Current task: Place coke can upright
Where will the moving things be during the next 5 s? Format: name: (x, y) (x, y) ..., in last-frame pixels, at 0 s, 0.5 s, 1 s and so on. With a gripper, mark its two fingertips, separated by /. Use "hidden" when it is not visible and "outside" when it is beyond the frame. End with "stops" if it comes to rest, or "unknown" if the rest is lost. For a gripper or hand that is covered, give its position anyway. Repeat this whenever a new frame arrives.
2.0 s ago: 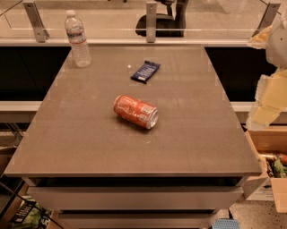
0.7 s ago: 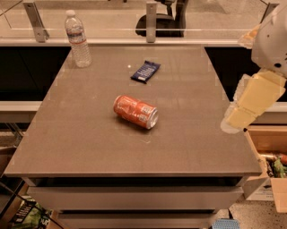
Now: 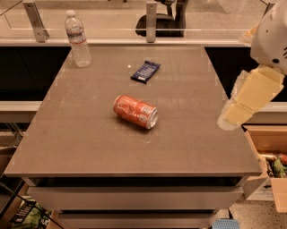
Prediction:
robot gripper: (225, 127)/(241, 41) (203, 117)/(228, 38) (182, 110)/(212, 39) (162, 112)/(191, 45) (147, 112)/(173, 51) (135, 116)/(159, 60) (127, 120)/(150, 67) (121, 125)/(146, 72) (117, 130)/(143, 77) (115, 134)/(140, 81) (114, 137)/(137, 85)

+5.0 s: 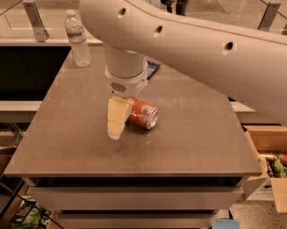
robot gripper: (114, 137)/(137, 85) (122, 132)/(146, 83) (123, 128)/(151, 81) (120, 127)/(152, 81) (116, 128)/(151, 83) (111, 129)/(149, 85) (112, 131)/(150, 89) (118, 127)/(145, 96) (124, 122)/(140, 102) stops

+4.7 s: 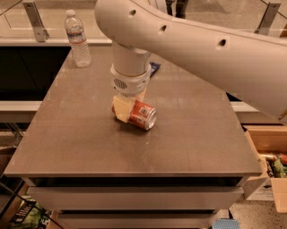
red coke can: (135, 113) (137, 111) (140, 108) (145, 101) (149, 92) (151, 81) (154, 74) (155, 70) (155, 71) (154, 76) (154, 84)
robot gripper: (124, 122)/(140, 102) (126, 120)/(142, 101) (130, 117)/(145, 98) (134, 109)/(149, 90) (137, 100)/(152, 82) (140, 90)/(154, 72) (141, 83)/(155, 64) (142, 78)/(155, 58) (143, 80)/(155, 58) (143, 84)/(154, 62) (144, 91)/(155, 71)

